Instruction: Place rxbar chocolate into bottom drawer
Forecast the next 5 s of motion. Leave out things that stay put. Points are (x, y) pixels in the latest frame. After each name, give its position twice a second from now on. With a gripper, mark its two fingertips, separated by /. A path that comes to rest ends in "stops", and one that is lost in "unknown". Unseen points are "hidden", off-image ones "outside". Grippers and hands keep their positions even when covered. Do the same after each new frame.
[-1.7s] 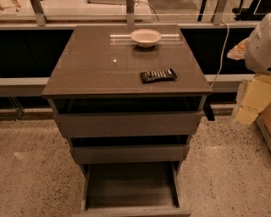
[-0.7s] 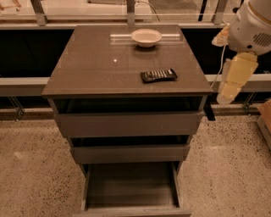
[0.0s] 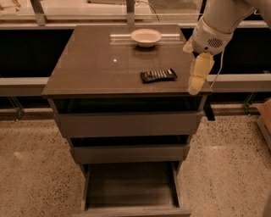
black rxbar chocolate bar: (158, 76) (158, 76) (158, 76) (158, 76) (158, 76) (159, 76) (159, 76) (162, 75) (174, 66) (178, 63) (162, 74)
robot gripper with yellow fingers: (192, 92)/(184, 50) (186, 89)/(178, 48) (180, 86)/(171, 46) (168, 84)/(163, 48) (162, 84)/(159, 59) (159, 83)/(158, 68) (159, 82)/(158, 69) (162, 79)/(161, 68) (173, 71)/(173, 58) (177, 68)/(177, 54) (162, 81)/(160, 65)

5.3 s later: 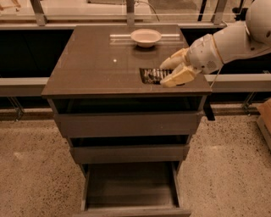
black rxbar chocolate bar: (163, 77) (159, 84) (155, 91) (151, 115) (144, 140) (144, 151) (145, 161) (149, 168) (150, 171) (150, 174) (150, 177)
robot gripper with yellow fingers: (162, 84)/(161, 67) (158, 90)/(157, 75) (154, 99)/(154, 83) (148, 123)/(150, 106) (141, 148)/(143, 132) (142, 158)/(144, 143) (143, 168)/(145, 154) (146, 174)/(149, 161) (147, 177)/(149, 163) (147, 179)/(150, 167) (148, 183)/(150, 170)

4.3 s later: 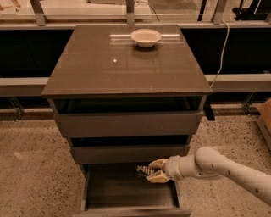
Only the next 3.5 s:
black rxbar chocolate bar: (150, 173) (150, 176) (150, 179) (149, 182) (149, 184) (149, 185) stops
robot gripper with yellow fingers: (147, 178)/(149, 165) (148, 182)/(150, 169) (148, 185)/(150, 173) (148, 187)/(150, 176) (148, 189)/(150, 177) (149, 191)/(150, 179) stops

